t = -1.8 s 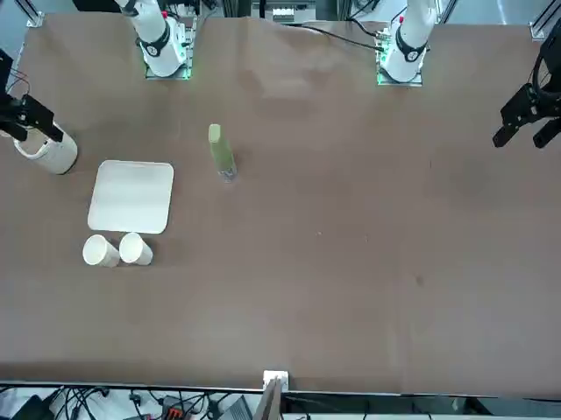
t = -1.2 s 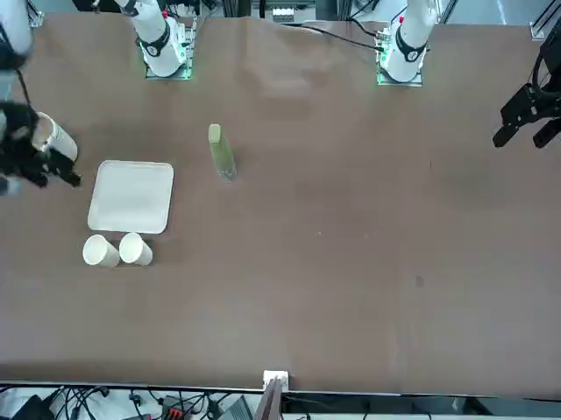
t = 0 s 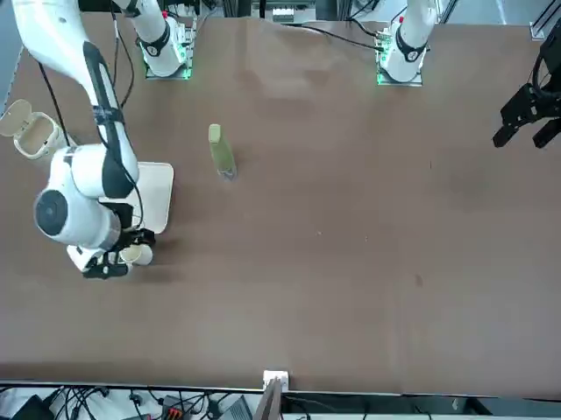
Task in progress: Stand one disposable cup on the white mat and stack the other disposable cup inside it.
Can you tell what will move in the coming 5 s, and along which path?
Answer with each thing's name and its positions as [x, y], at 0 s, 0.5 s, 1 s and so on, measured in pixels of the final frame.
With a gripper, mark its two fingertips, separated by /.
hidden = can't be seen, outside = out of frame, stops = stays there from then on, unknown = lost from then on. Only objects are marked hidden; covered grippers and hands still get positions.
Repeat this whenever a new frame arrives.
white disposable cup: [136, 249] [136, 249] [136, 249] [135, 242] [127, 218] [119, 194] [121, 191] [126, 195] stops
left gripper: [153, 241]/[128, 242] [157, 241]/[133, 242] [152, 241]/[136, 242] [148, 235]/[136, 236] [142, 214]/[131, 215] [137, 193]/[127, 193] [138, 189]/[127, 190] [140, 192]/[130, 193] [141, 192]/[120, 193] [127, 197]/[101, 198] [114, 222]/[86, 222]

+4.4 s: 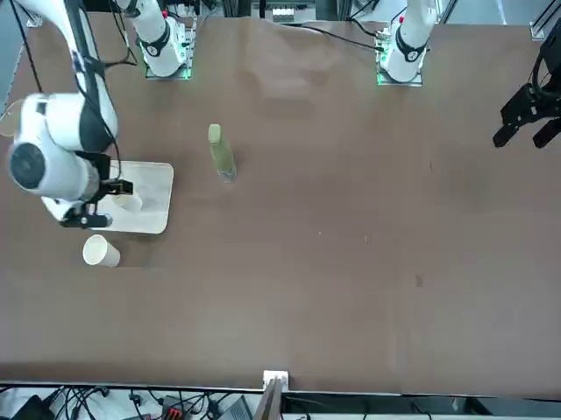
white disposable cup: [101, 251] [101, 251] [101, 251] [101, 251] [101, 251] [95, 248] [86, 230] [91, 200] [100, 185] [110, 184] [120, 191]
left gripper: [131, 190]/[106, 191] [113, 219]/[85, 219] [117, 233]/[91, 233] [119, 244]/[96, 245] [116, 248]/[103, 248] [109, 248]/[98, 247] [100, 231]/[90, 229] [105, 200]/[94, 198] [113, 185]/[103, 183] [121, 183]/[111, 182] [126, 189]/[110, 185]

